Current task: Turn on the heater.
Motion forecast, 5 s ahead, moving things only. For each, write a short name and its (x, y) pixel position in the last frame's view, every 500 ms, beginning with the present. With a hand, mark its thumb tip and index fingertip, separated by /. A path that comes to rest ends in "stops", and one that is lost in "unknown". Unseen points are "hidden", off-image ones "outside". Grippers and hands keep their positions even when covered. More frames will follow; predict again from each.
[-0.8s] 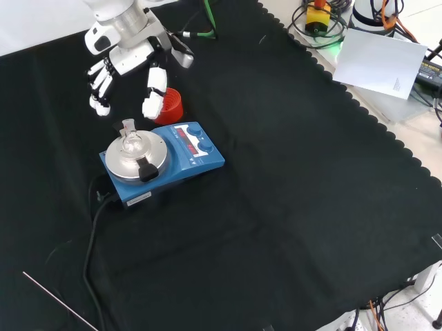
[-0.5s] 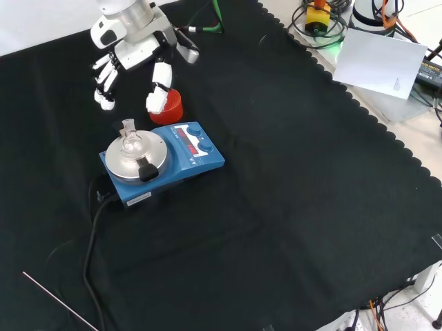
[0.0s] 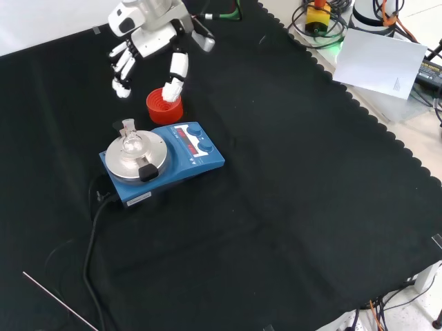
white five-fingered robot hand: (168, 99)/(124, 95) (186, 87)/(145, 88) (199, 83)/(166, 87) (208, 84)/(178, 90) (213, 86)/(183, 98) (218, 90)/(188, 109) (223, 100)/(193, 123) (227, 106)/(198, 130) (231, 112)/(203, 137) (233, 113)/(204, 139) (234, 114)/(206, 140)

